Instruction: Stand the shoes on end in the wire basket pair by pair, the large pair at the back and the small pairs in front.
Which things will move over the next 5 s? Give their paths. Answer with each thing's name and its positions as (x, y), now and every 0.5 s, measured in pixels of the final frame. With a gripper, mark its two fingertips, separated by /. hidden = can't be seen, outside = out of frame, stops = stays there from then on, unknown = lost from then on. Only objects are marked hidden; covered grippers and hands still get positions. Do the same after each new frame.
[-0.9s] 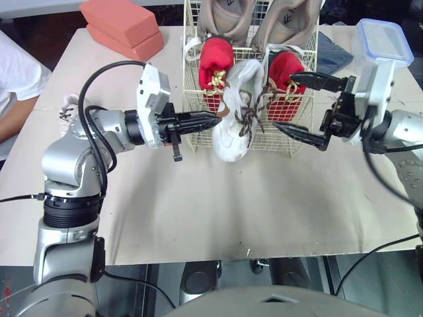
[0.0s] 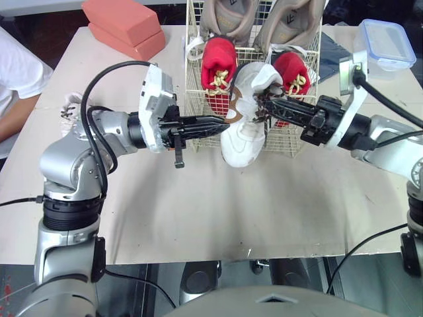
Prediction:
small white sneaker with brown laces: (248, 113) (275, 97) (297, 86) (296, 96) (295, 107) stops
small white sneaker with brown laces: (78, 125) (78, 125) (78, 125) (78, 125) (78, 125) (78, 125) (78, 125) (79, 118) (86, 87) (92, 55) (177, 56)
left gripper: (228, 121)/(229, 125) (218, 115)/(225, 134) (207, 110)/(218, 142) (193, 110)/(206, 139) (178, 110)/(194, 137) (139, 107)/(151, 127) (99, 105)/(107, 116) (68, 97)/(73, 100) (68, 64)/(74, 67) (69, 31)/(75, 33) (160, 50)/(166, 53)
right gripper: (260, 100)/(259, 104) (291, 91)/(287, 94) (317, 86)/(309, 91) (327, 100)/(307, 114) (338, 114)/(305, 137) (313, 126)/(286, 155) (289, 137)/(267, 172) (269, 144)/(251, 183) (266, 132)/(247, 173) (263, 121)/(244, 163) (262, 98)/(238, 131)

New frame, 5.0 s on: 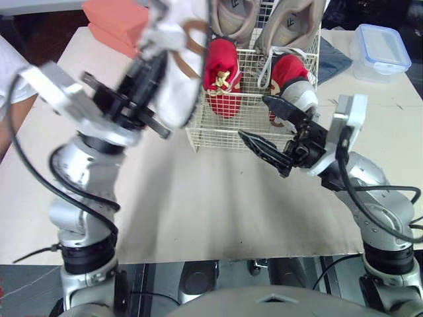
small white sneaker with brown laces: (177, 56) (210, 84) (243, 112) (245, 144) (238, 163) (237, 158) (239, 146) (217, 90) (207, 72) (209, 89) (213, 101)
left gripper: (160, 50)/(166, 53) (184, 70)/(197, 86) (208, 90)/(228, 120) (204, 94)/(212, 135) (225, 126)/(216, 159) (229, 130)/(221, 151) (225, 119)/(225, 127) (196, 70)/(199, 76) (185, 60)/(189, 65) (189, 80)/(196, 88) (192, 93)/(206, 112)
right gripper: (262, 98)/(238, 131) (252, 108)/(239, 126) (243, 117)/(241, 121) (251, 148)/(250, 154) (248, 158)/(247, 172) (246, 151)/(245, 179) (246, 144)/(243, 188) (275, 123)/(260, 166) (296, 117)/(273, 158) (298, 126)/(275, 167) (298, 127)/(274, 168)

